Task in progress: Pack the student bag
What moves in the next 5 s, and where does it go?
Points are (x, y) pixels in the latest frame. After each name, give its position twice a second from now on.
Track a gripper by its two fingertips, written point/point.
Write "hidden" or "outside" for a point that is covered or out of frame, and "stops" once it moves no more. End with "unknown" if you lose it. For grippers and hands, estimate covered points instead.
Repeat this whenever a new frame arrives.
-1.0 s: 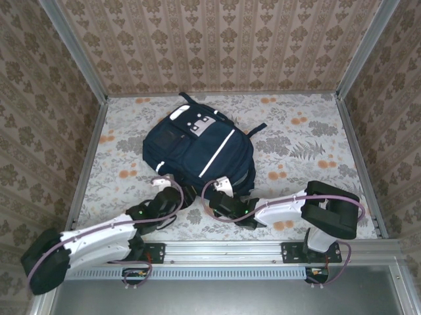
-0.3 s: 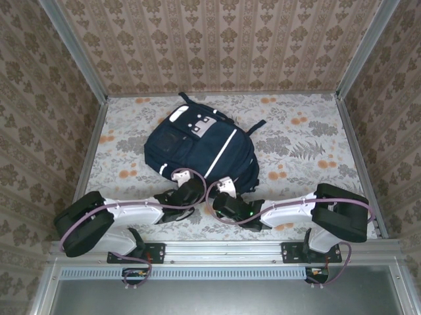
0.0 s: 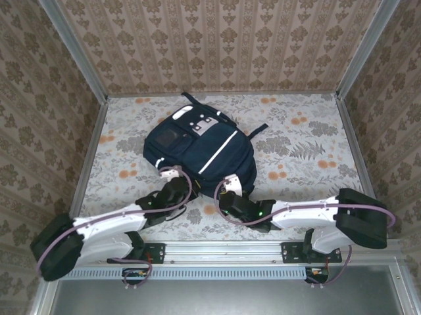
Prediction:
navy blue backpack: (201, 150) (195, 155) (191, 159) (191, 158) (191, 157) (191, 157) (189, 158) (185, 160) (186, 162) (191, 162) (196, 162)
robot's left gripper: (196, 183)/(196, 183) (168, 186)/(168, 186) (153, 186)/(162, 178) (173, 201)/(183, 196) (186, 202)/(199, 196) (190, 194)/(190, 194) (175, 190)/(175, 190) (156, 197)/(156, 197) (152, 198)/(152, 198) (154, 197)/(154, 197) (147, 196)/(166, 186)
robot's right gripper: (224, 193)/(224, 193) (239, 189)/(239, 189) (223, 200)/(224, 200) (212, 203)/(213, 203) (209, 203)/(209, 203) (208, 203)/(208, 203) (212, 198)/(213, 197) (228, 186)/(229, 186) (235, 170)/(235, 170) (242, 163)/(245, 163) (251, 155)/(273, 157)

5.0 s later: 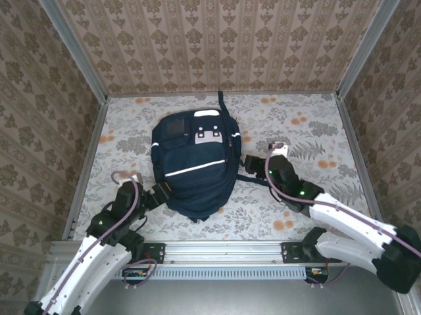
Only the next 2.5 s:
robot's left gripper: (148, 197)/(165, 188) (137, 167)/(160, 158) (112, 161)/(137, 155) (116, 158)/(139, 153) (117, 152)/(140, 148) (121, 148)/(145, 146)
robot's right gripper: (250, 156)/(270, 157) (264, 157)/(290, 157) (277, 159)/(303, 157) (274, 151)/(298, 147) (283, 144)/(308, 144) (280, 149)/(303, 148)

